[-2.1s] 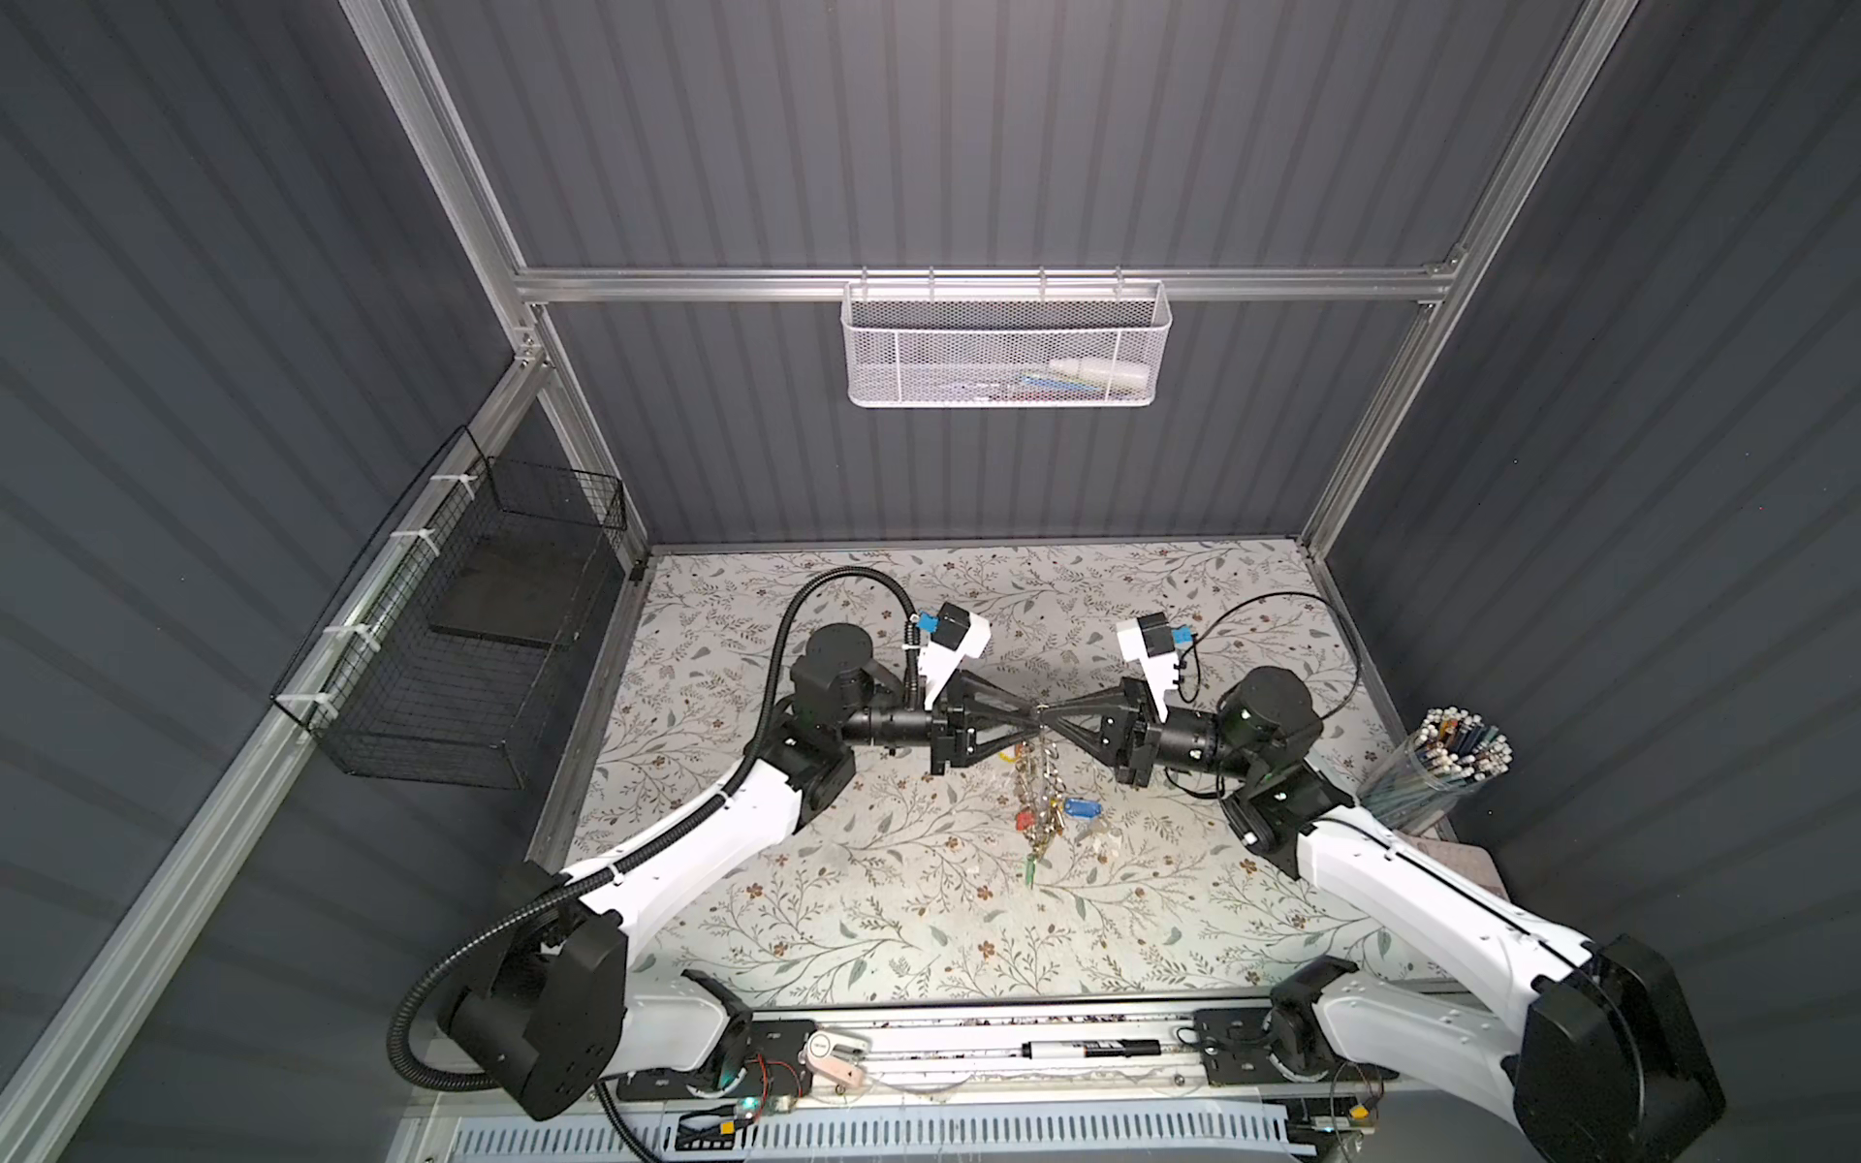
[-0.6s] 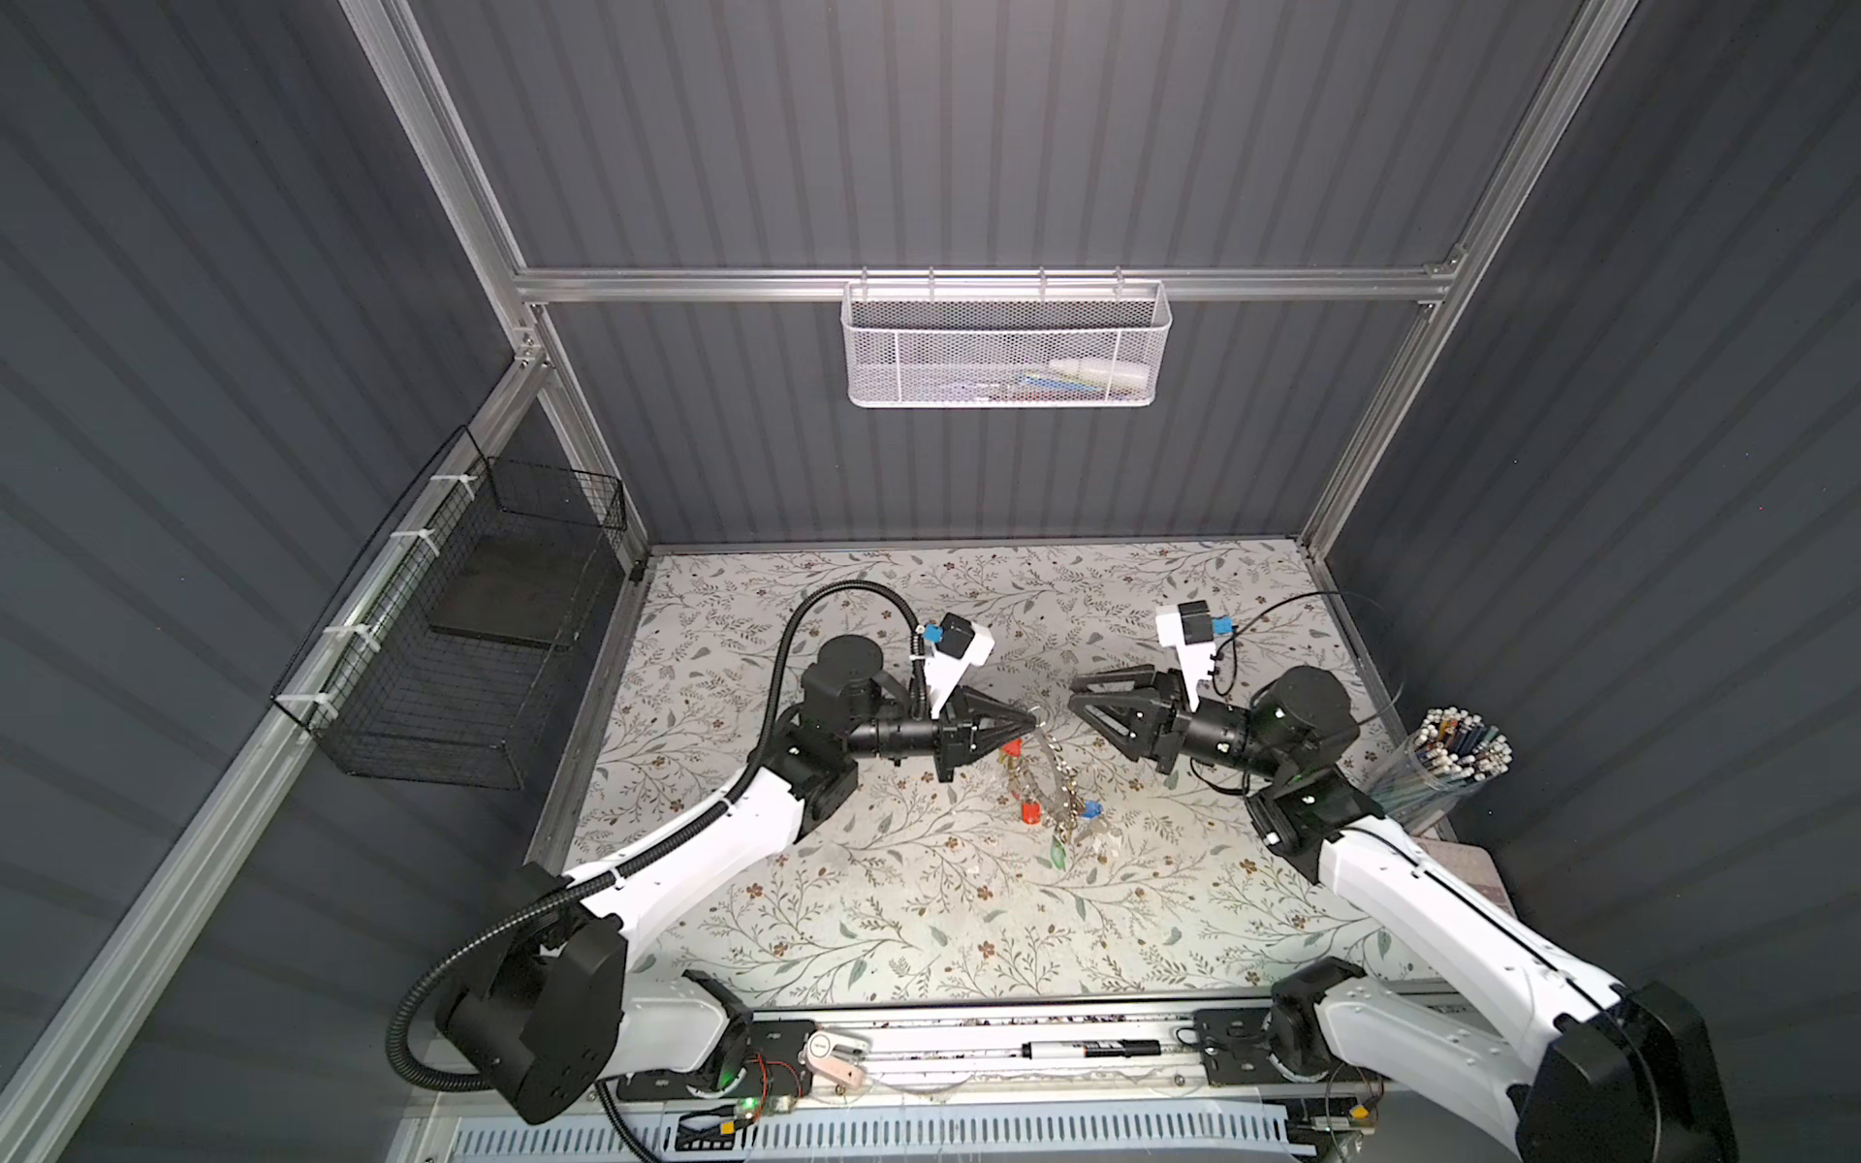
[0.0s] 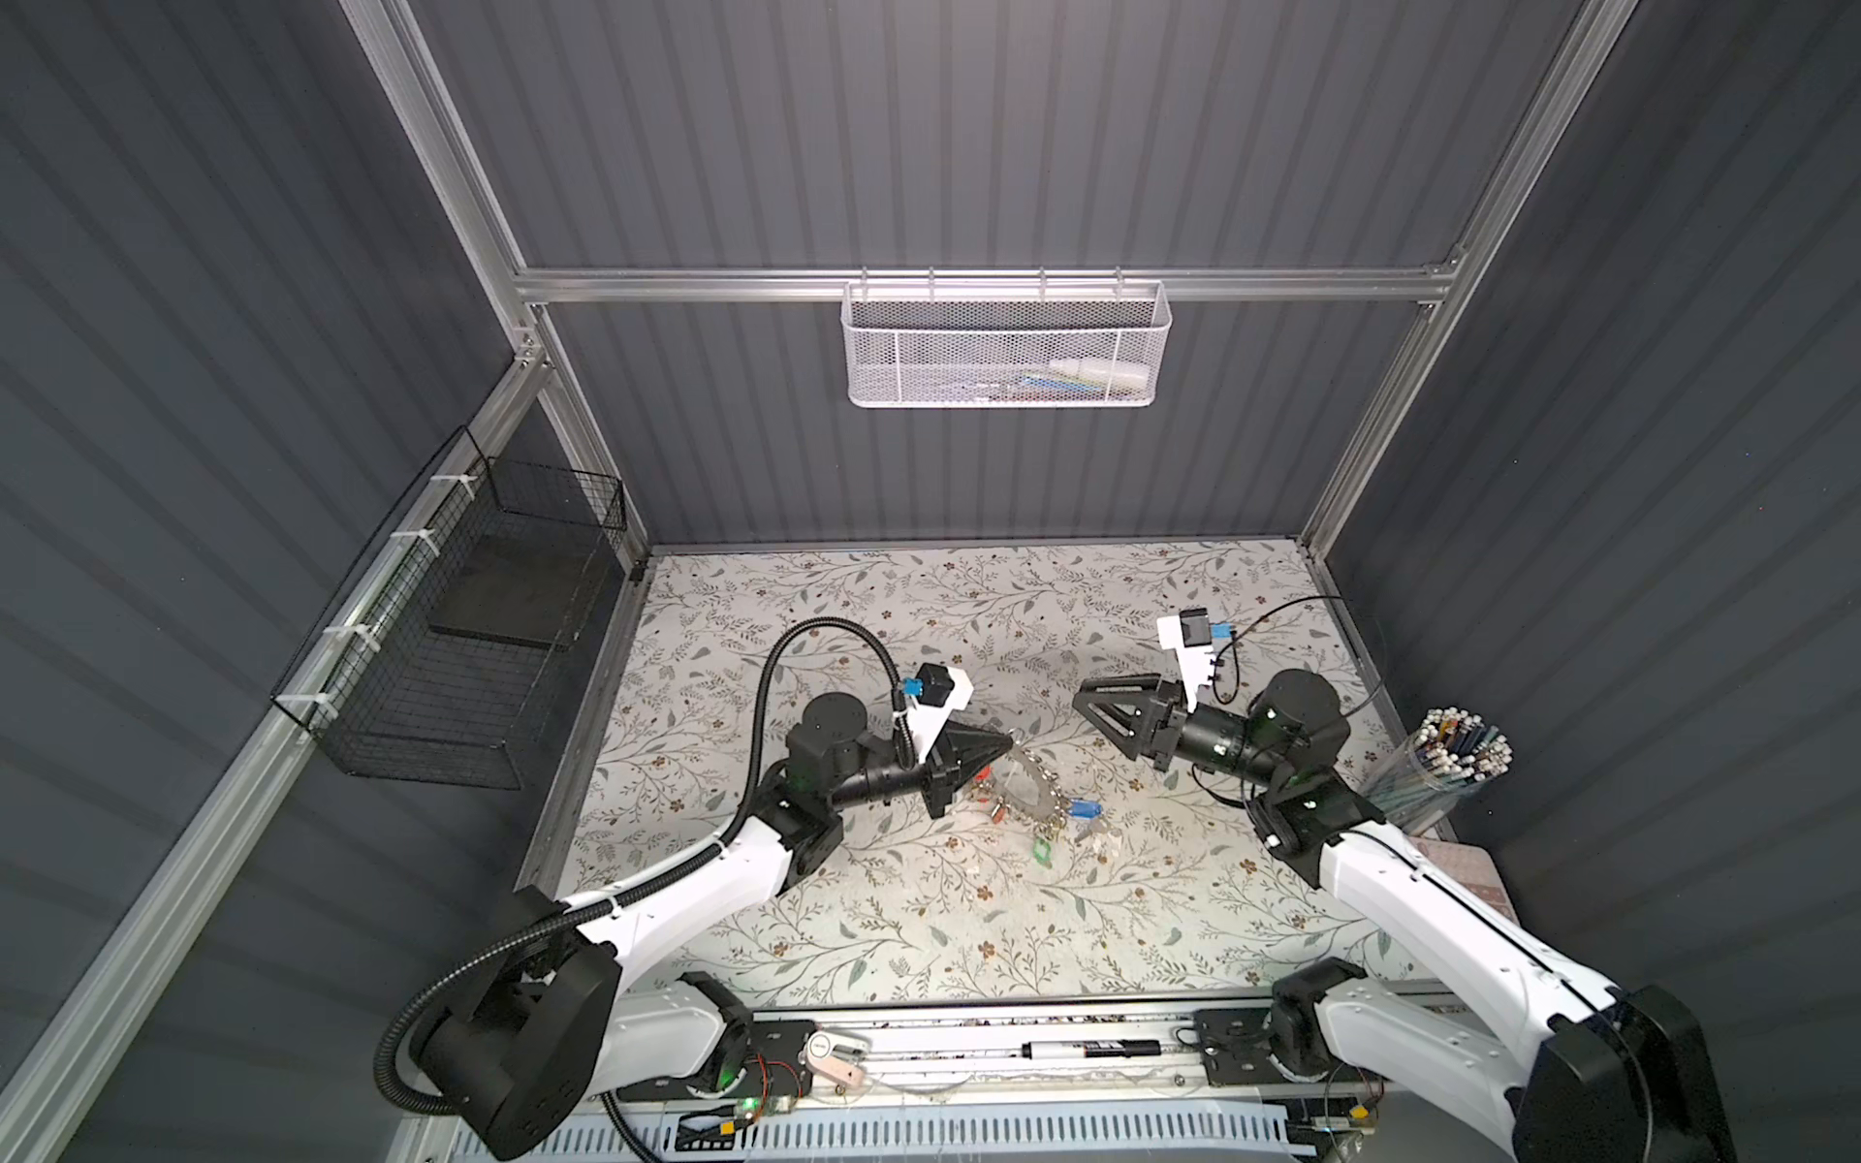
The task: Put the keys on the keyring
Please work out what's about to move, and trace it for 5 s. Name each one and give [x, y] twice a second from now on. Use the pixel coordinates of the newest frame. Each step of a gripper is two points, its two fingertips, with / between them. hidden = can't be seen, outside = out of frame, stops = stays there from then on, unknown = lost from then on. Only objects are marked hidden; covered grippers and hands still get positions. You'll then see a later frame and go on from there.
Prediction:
key with blue tag: [1085, 817] [1085, 817] [1085, 817] [1085, 817] [1085, 817] [1085, 817] [1085, 817] [1082, 814] [1077, 807] [1062, 776] [1041, 761]
robot's left gripper: [1011, 743]/[1011, 743] [993, 740]/[994, 740] [972, 740]/[973, 740] [971, 740]/[972, 741] [973, 743]/[974, 744] [976, 743]/[977, 744] [979, 744]/[980, 744] [981, 746]/[981, 746] [980, 749]/[980, 749] [974, 739]/[974, 739] [989, 761]/[989, 762]
robot's right gripper: [1075, 699]/[1083, 686] [1082, 703]/[1099, 698] [1098, 750]/[1122, 752] [1094, 788]/[1122, 790] [1094, 816]/[1115, 818] [1092, 808]/[1107, 809] [1094, 811]/[1103, 812] [1096, 808]/[1100, 808] [1096, 801]/[1096, 801] [1076, 767]/[1076, 767] [1056, 740]/[1056, 740]

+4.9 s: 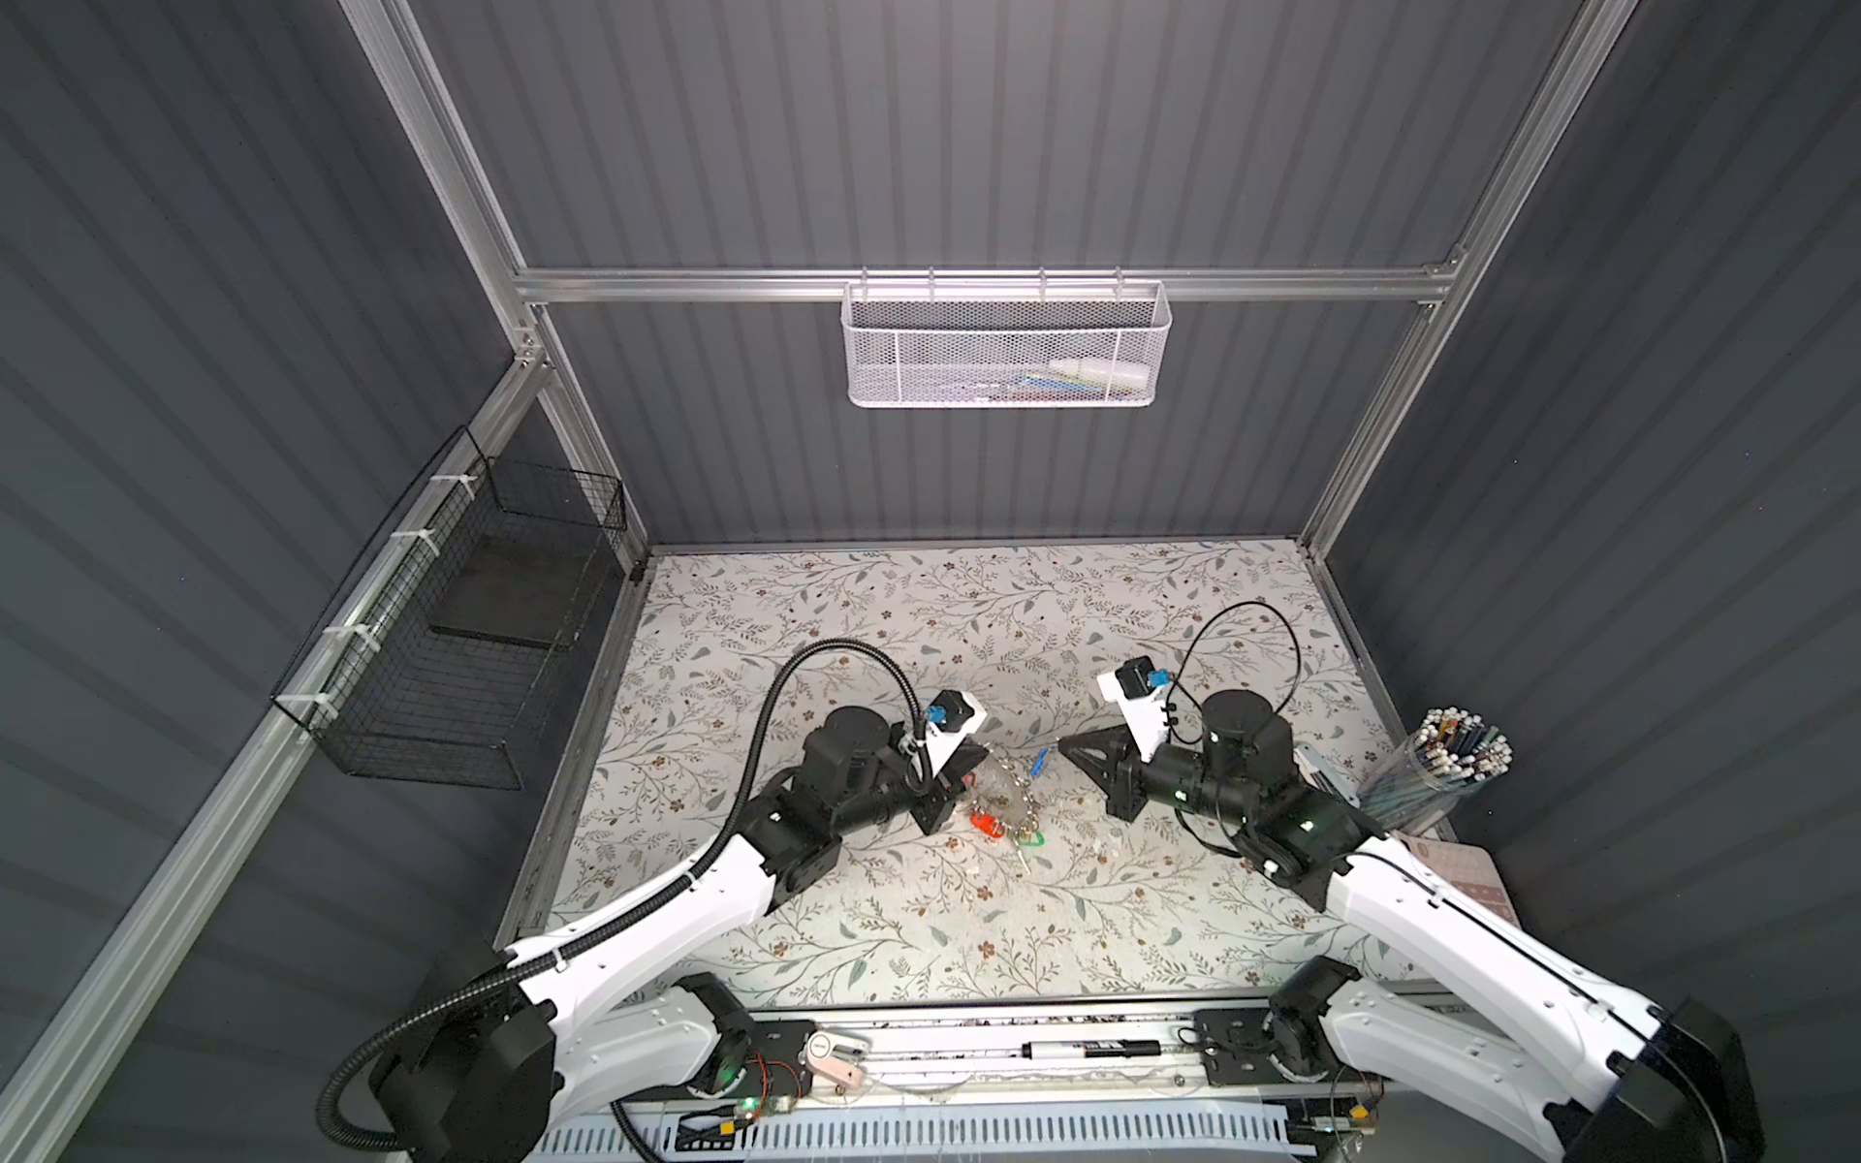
large metal keyring with tagged keys: [1003, 794] [1009, 817] [1011, 817] [1014, 817] [1015, 817] [1015, 817] [1015, 815] [1015, 814] [1015, 814] [1027, 797] [1041, 788]
robot's left gripper: [985, 753]/[986, 754] [996, 769]/[996, 770] [996, 766]/[996, 767] [999, 769]/[999, 770] [1002, 770]/[1002, 771] [1000, 769]/[1001, 769] [1000, 769]/[1001, 769] [1001, 767]/[1002, 767] [1002, 765]/[1002, 766] [1012, 748]/[1012, 749] [1023, 742]/[1023, 743]
robot's right gripper: [1061, 742]/[1061, 742] [1038, 745]/[1038, 745] [1022, 759]/[1022, 759] [1020, 762]/[1020, 762] [1019, 758]/[1019, 758] [1025, 751]/[1025, 751] [1026, 750]/[1026, 750] [1024, 751]/[1024, 751] [1024, 753]/[1024, 753] [1027, 747]/[1027, 747] [1072, 723]/[1075, 722]

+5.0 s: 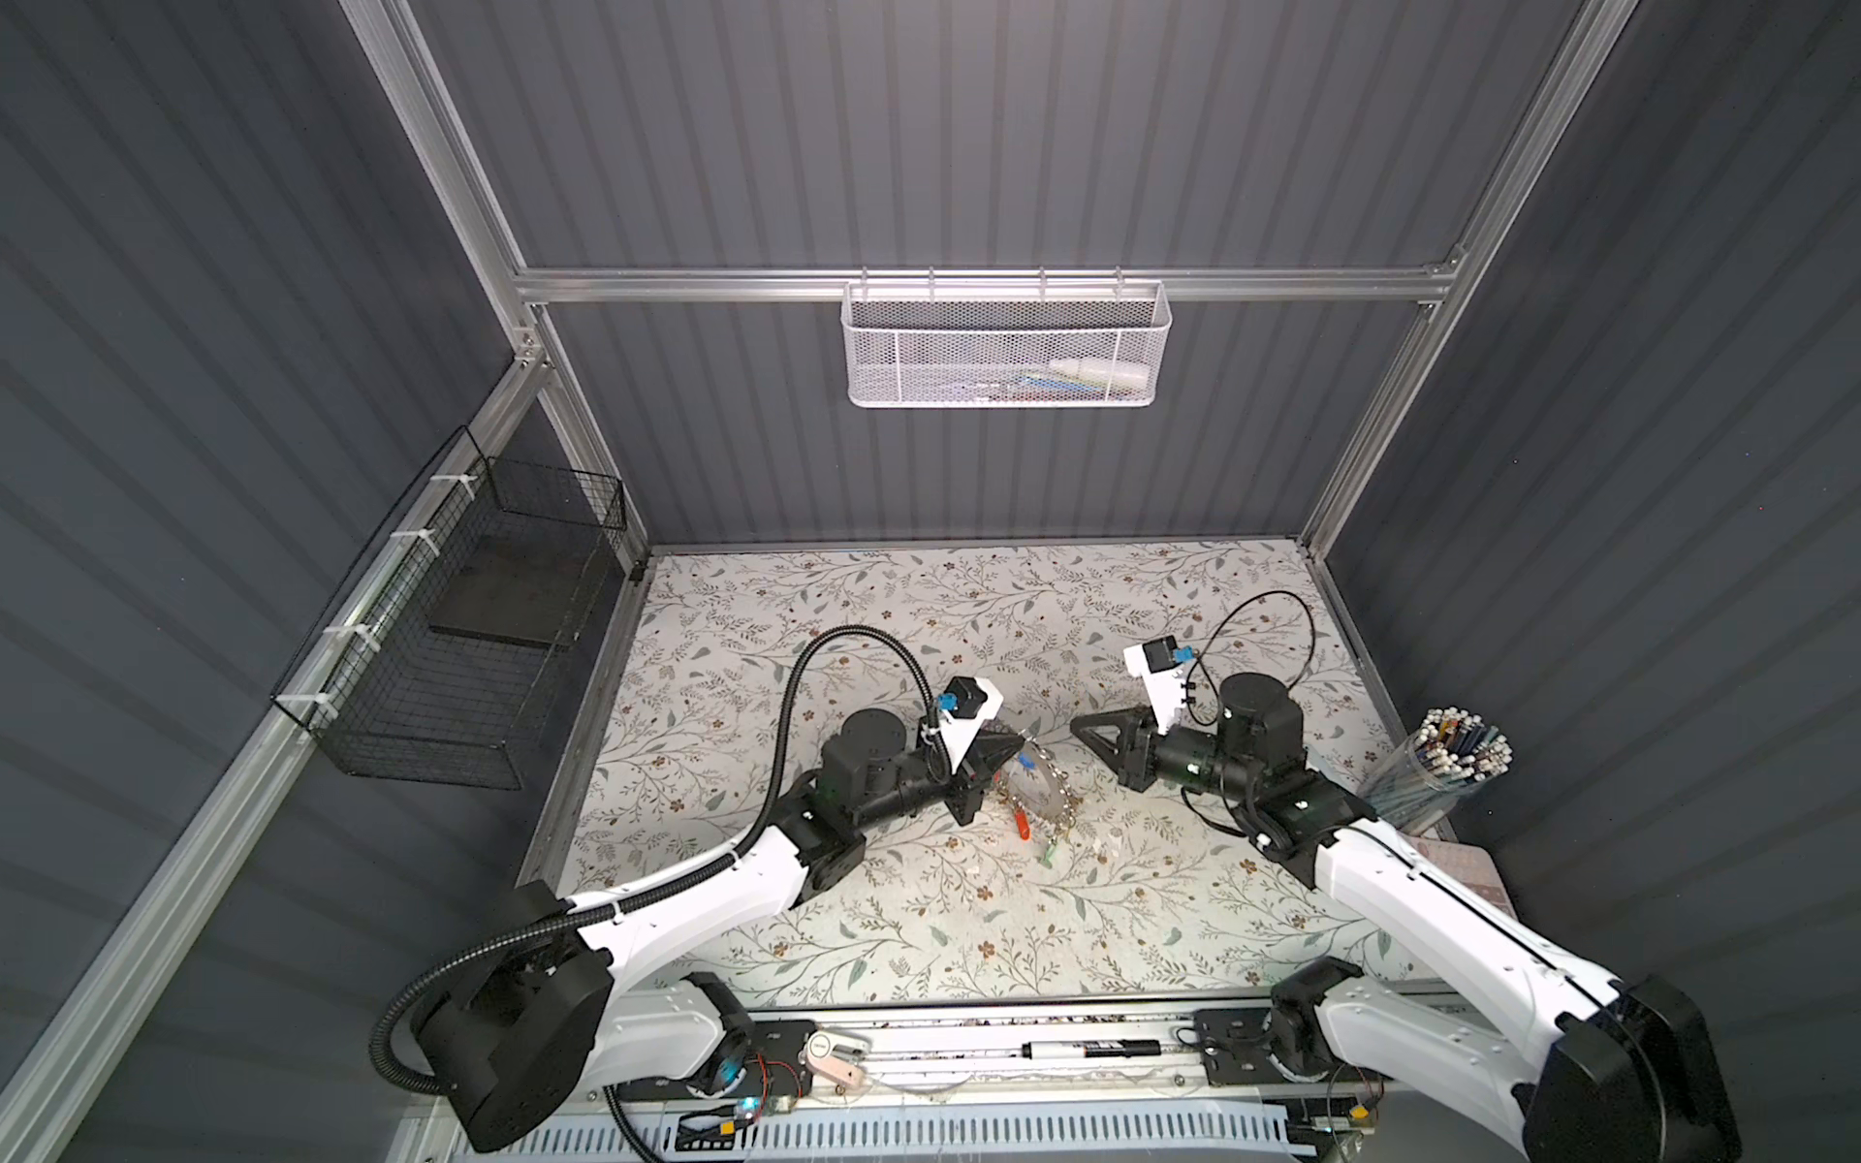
large metal keyring with tagged keys: [1041, 788] [1051, 786] [1055, 760] [1052, 739] [1050, 727] [1053, 741] [1053, 730] [1038, 724] [1038, 727] [1044, 730] [1053, 737]
key with blue tag: [1029, 762] [1043, 759] [1045, 730] [1059, 706] [1061, 704] [1061, 709] [1058, 712] [1050, 704] [1050, 707] [1067, 701] [1069, 708]
robot's left gripper: [1023, 742]/[1023, 743] [1044, 742]/[1044, 743] [1036, 700]/[1036, 701] [1050, 684]/[1050, 685] [1055, 680]/[1055, 680] [1056, 677]/[1056, 678] [1056, 677]/[1057, 677] [1057, 674]/[1057, 674] [1057, 670]/[1057, 671] [1059, 677]/[1059, 677] [1064, 684]/[1064, 684]
robot's right gripper: [1072, 723]/[1075, 722] [1111, 696]/[1127, 688] [1097, 704]/[1111, 691] [1078, 699]/[1087, 683] [1073, 695]/[1074, 692] [1076, 690]/[1079, 684] [1061, 695]/[1064, 687] [1061, 684]/[1061, 683] [1055, 697]/[1058, 691] [1112, 690]/[1121, 681] [1081, 679]/[1086, 670]

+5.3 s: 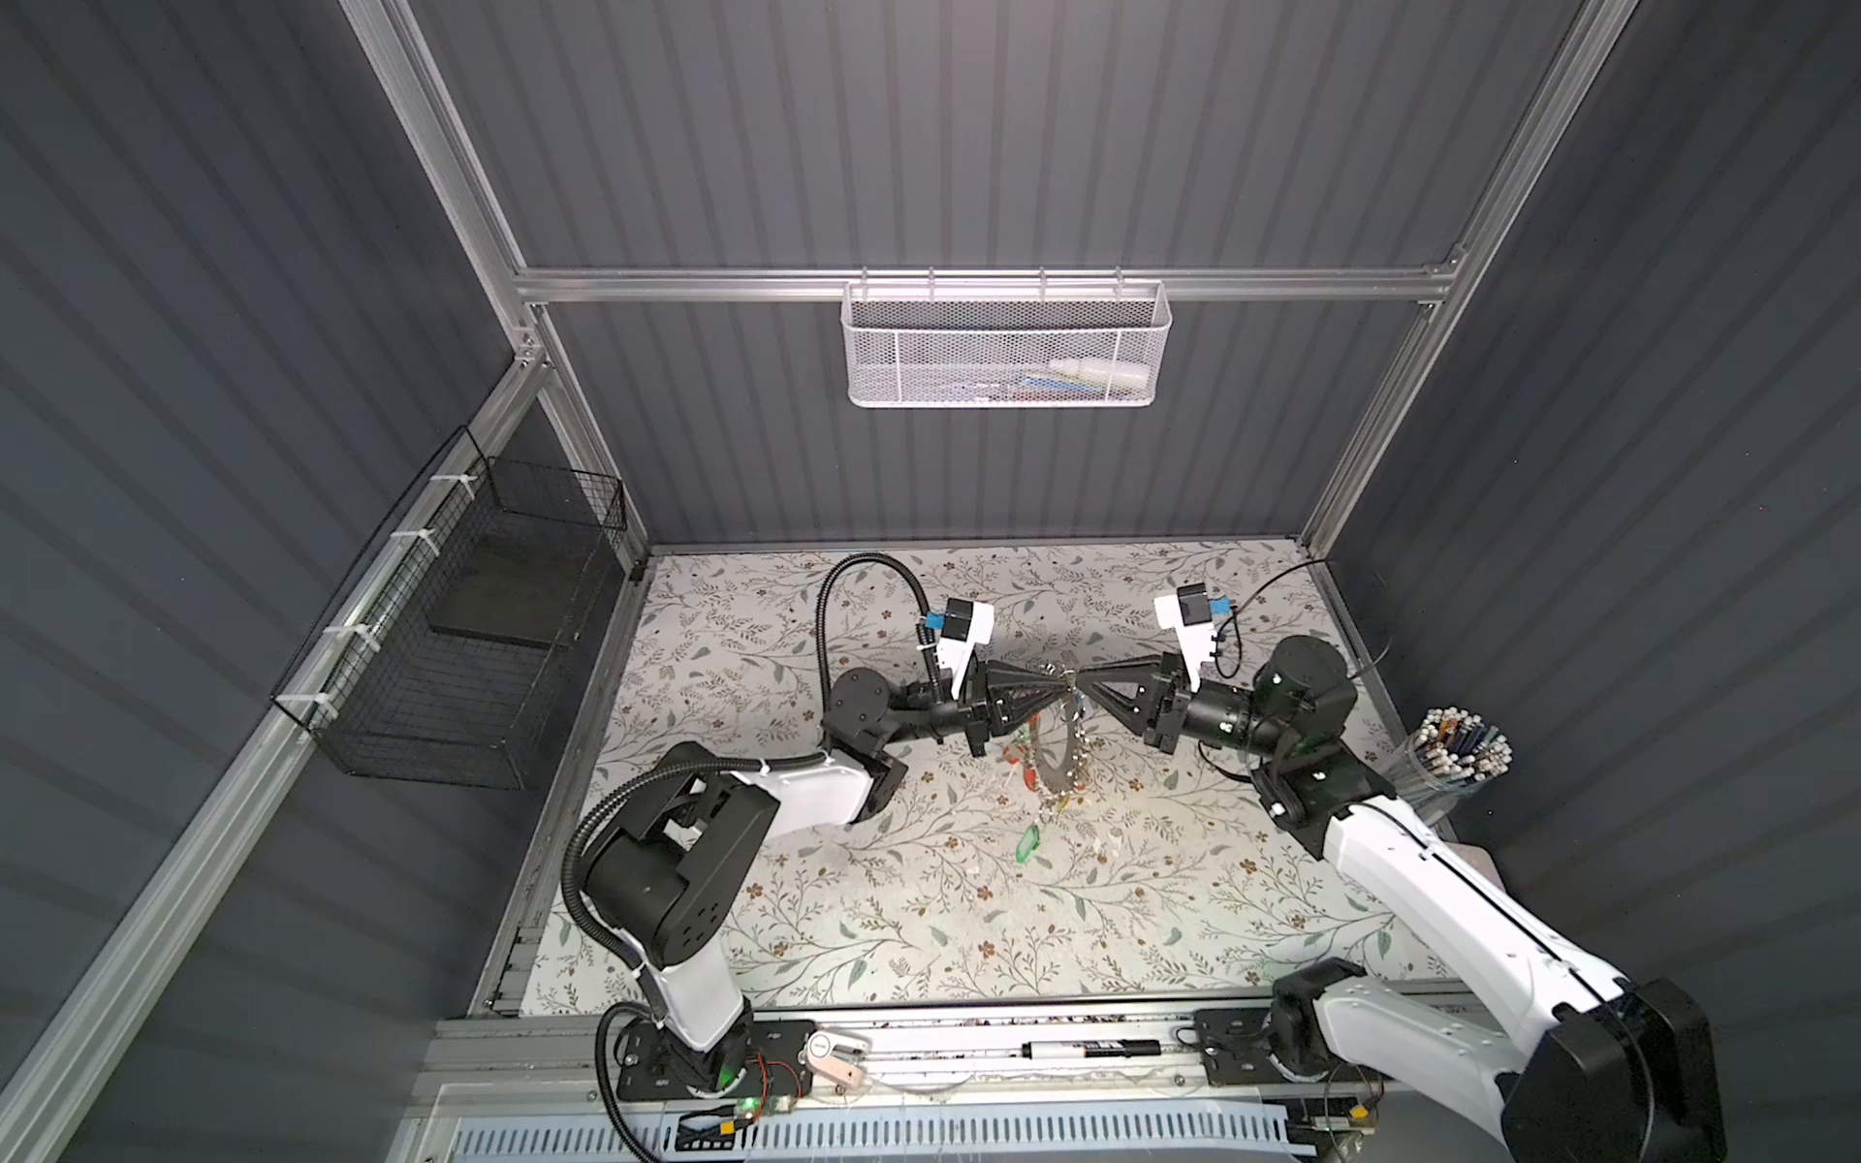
robot's left gripper: [1064, 685]/[1064, 685] [1065, 684]/[1065, 685] [1065, 685]/[1065, 685] [1057, 677]/[1058, 684] [1039, 643]/[1048, 667] [1050, 665]/[1056, 691] [1056, 686]/[1060, 704] [1060, 681]/[1062, 691] stops

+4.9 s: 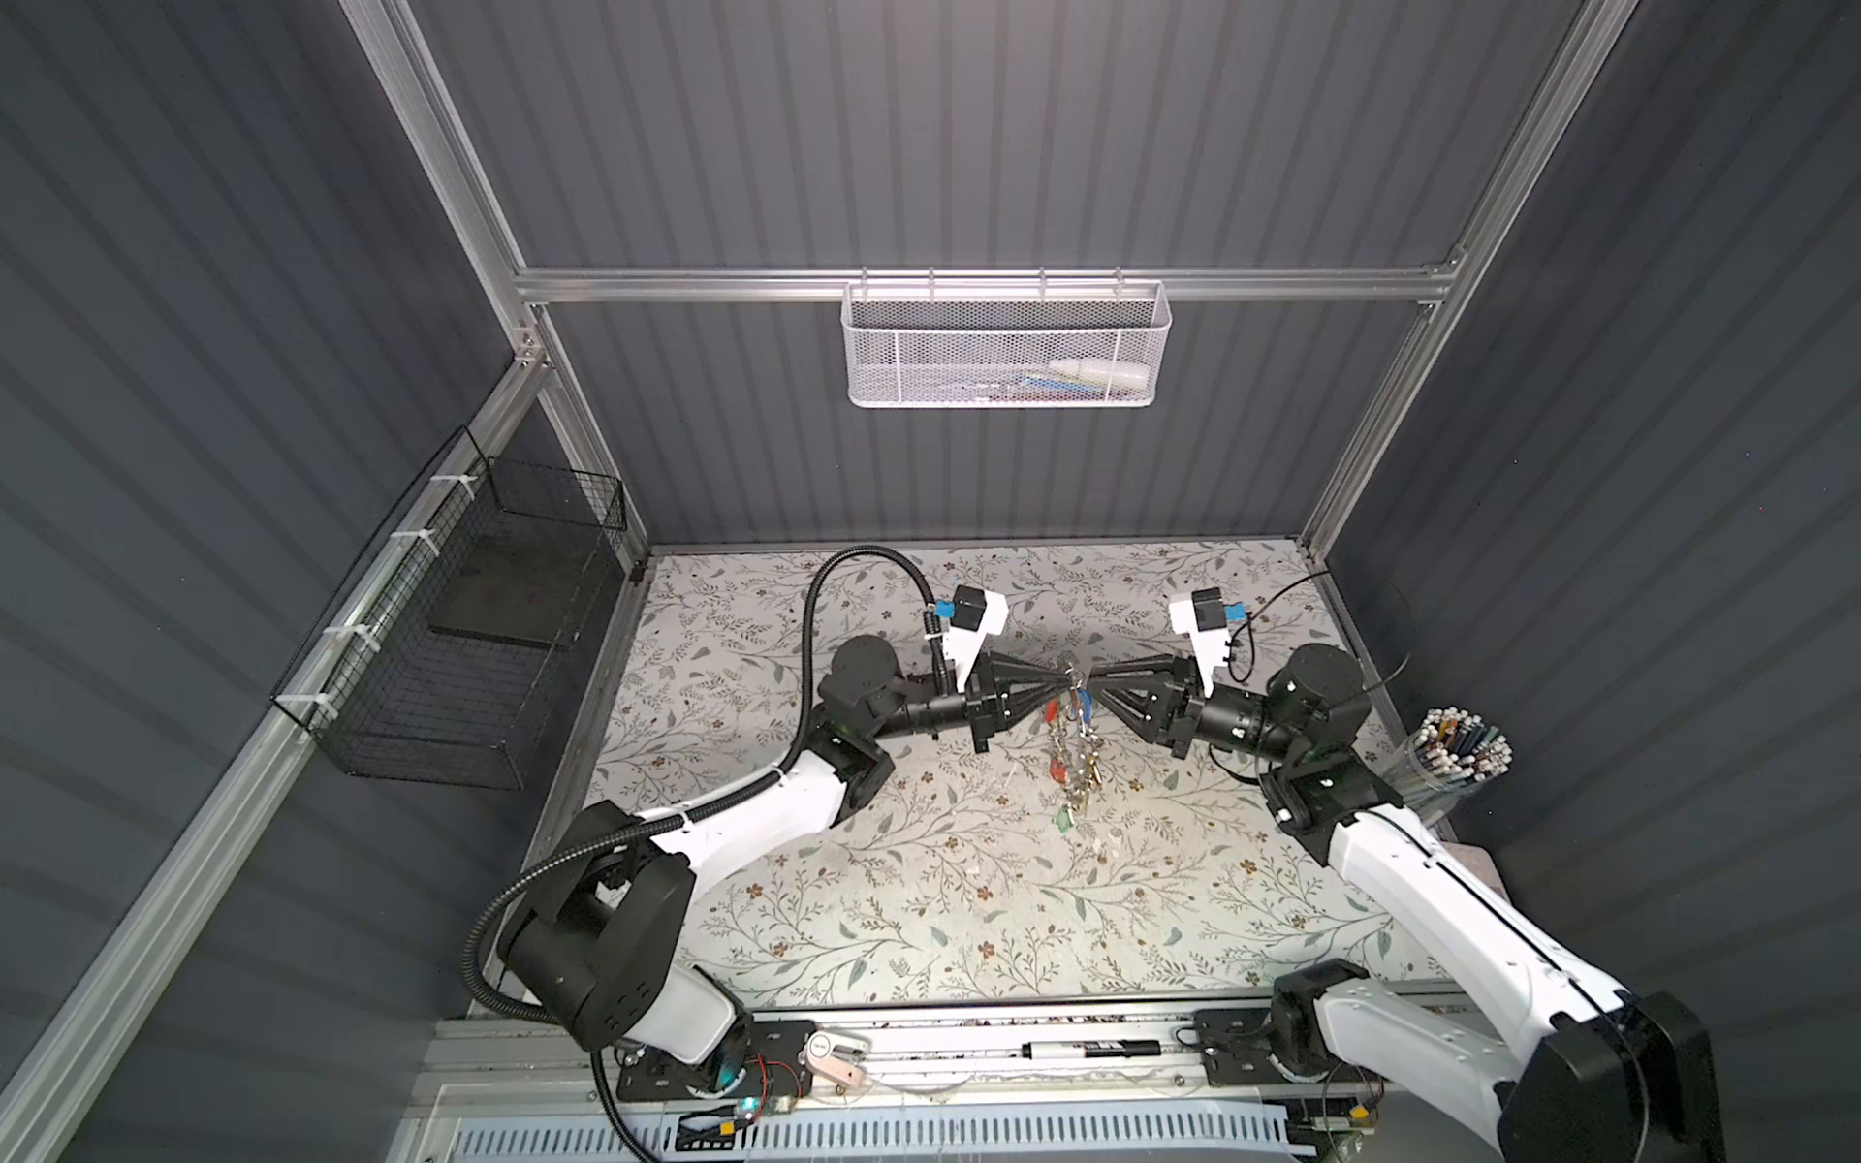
robot's left gripper: [1068, 679]/[1068, 680] [1068, 668]/[1068, 669] [1072, 669]/[1072, 669] [1076, 662]/[1076, 662] [1064, 655]/[1064, 655] [1068, 670]/[1068, 670] [1070, 678]/[1070, 678] [1071, 678]/[1071, 679] [1069, 679]/[1069, 679] [1045, 648]/[1054, 681] [1047, 675]/[1050, 702]

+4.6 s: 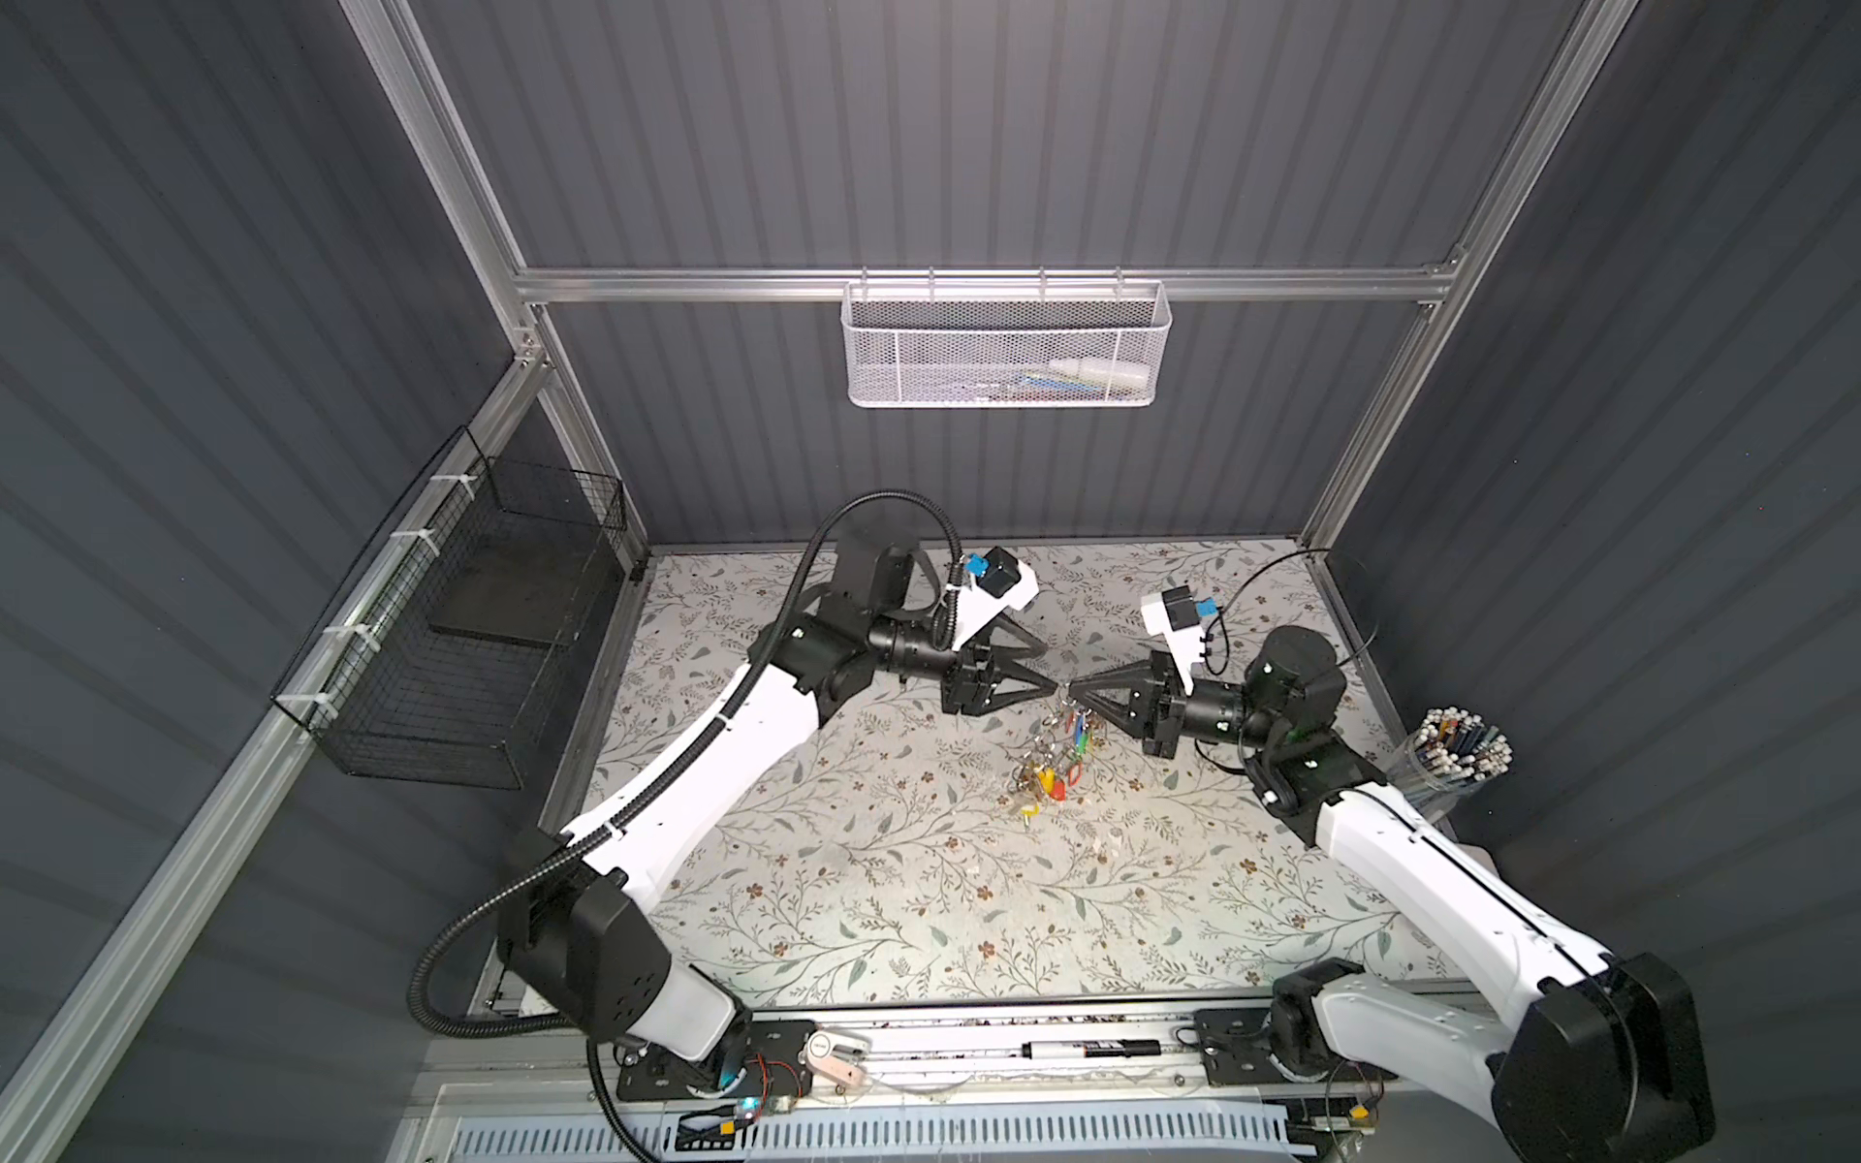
key with blue tag: [1082, 730] [1076, 736] [1076, 734] [1078, 730] [1079, 727] [1077, 726] [1079, 724] [1072, 711] [1068, 696] [1073, 672] [1083, 665]
robot's left gripper: [1044, 652]/[1051, 686] [1049, 689]/[1051, 715] [1061, 689]/[1063, 711] [1068, 693]/[1069, 706] [1067, 694]/[1068, 704] [1065, 700]/[1065, 701] [1064, 698]/[1064, 698] [1056, 692]/[1056, 692] [1063, 686]/[1063, 687] stops

